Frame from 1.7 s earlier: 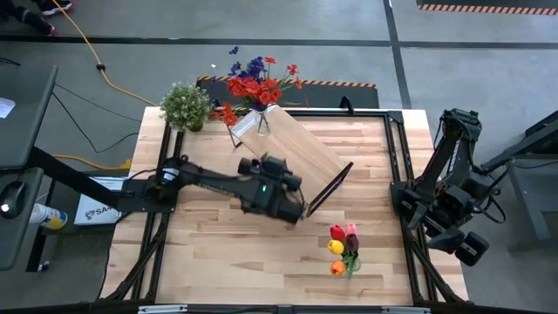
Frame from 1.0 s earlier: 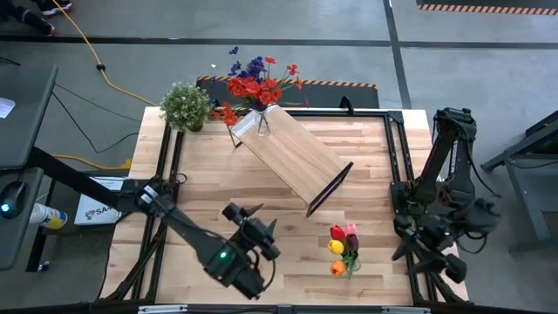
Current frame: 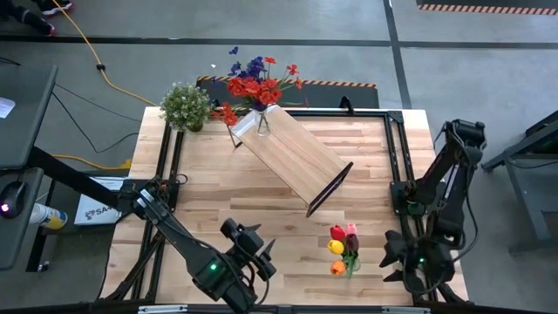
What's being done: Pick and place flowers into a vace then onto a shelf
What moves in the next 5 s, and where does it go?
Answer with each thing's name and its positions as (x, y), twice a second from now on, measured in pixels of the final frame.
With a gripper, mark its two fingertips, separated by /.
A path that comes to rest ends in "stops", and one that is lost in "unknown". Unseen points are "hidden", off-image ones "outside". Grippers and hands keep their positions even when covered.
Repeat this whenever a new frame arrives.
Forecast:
robot's left gripper: (260, 224)/(274, 240) (263, 229)/(277, 244) (261, 231)/(275, 247) (259, 235)/(273, 251) stops
robot's right gripper: (384, 283)/(379, 270) (376, 278)/(372, 265) (368, 276)/(362, 255) (366, 276)/(359, 250) (368, 279)/(362, 254) (361, 278)/(356, 253) (354, 277)/(350, 252) (346, 279)/(342, 253) (342, 274)/(339, 249) (341, 271)/(339, 250) (341, 268)/(340, 253)

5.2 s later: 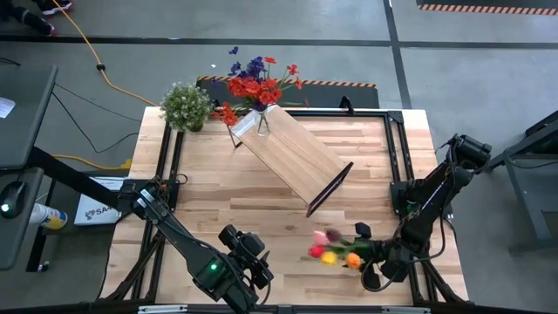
glass vase with tulips: (337, 249) (353, 222) (369, 194) (377, 168) (355, 149) (330, 131) (316, 131) (310, 137) stops
robot's right gripper: (341, 267)/(340, 257) (340, 257)/(339, 246) (338, 218)/(339, 207) (338, 173)/(342, 162) (326, 156)/(328, 147) (300, 154)/(304, 144) (299, 154)/(303, 145) (298, 161)/(301, 152) stops

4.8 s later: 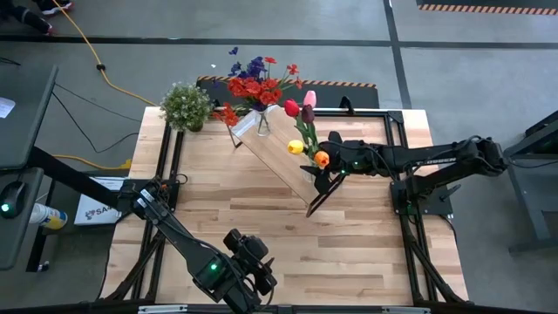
robot's left gripper: (261, 243)/(274, 259) (262, 244)/(275, 260) (262, 244)/(275, 260) (262, 244)/(275, 260) (260, 242)/(273, 259) (260, 242)/(273, 259) (248, 227)/(261, 244) (245, 204)/(256, 224) (231, 187)/(242, 208) (211, 176)/(224, 191) (208, 166)/(220, 180)
robot's right gripper: (298, 165)/(302, 152) (298, 166)/(303, 151) (297, 168)/(303, 149) (303, 168)/(310, 146) (316, 167)/(322, 146) (332, 178)/(330, 155) (358, 174)/(352, 151) (392, 174)/(380, 151) (406, 177)/(392, 154) (424, 173)/(410, 149) (433, 172)/(421, 149)

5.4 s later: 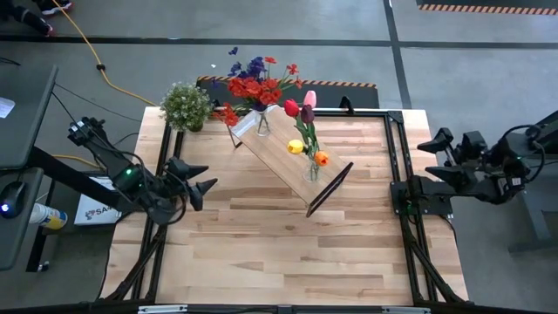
robot's left gripper: (209, 168)/(219, 181) (214, 174)/(222, 186) (223, 183)/(227, 196) (225, 186)/(228, 202) (232, 179)/(235, 194) (231, 164)/(234, 177) (219, 160)/(219, 175) (217, 163)/(216, 178) stops
robot's right gripper: (424, 169)/(415, 147) (424, 172)/(414, 150) (417, 177)/(405, 155) (418, 187)/(401, 164) (417, 190)/(400, 168) (418, 193)/(401, 170) (418, 192)/(401, 168) (411, 189)/(396, 166) (390, 194)/(376, 172) (382, 199)/(367, 177) (379, 203)/(363, 182)

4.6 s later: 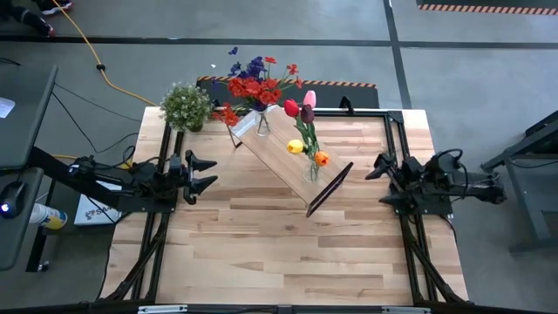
robot's left gripper: (217, 164)/(217, 179) (217, 165)/(217, 180) (216, 162)/(218, 178) (215, 158)/(219, 173) (212, 152)/(218, 166) (211, 152)/(218, 166) (213, 153)/(220, 167) (213, 153)/(220, 167) (220, 165)/(223, 181) stops
robot's right gripper: (380, 200)/(366, 178) (378, 204)/(362, 183) (373, 203)/(359, 182) (363, 201)/(353, 179) (355, 194)/(351, 171) (352, 183)/(352, 162) stops

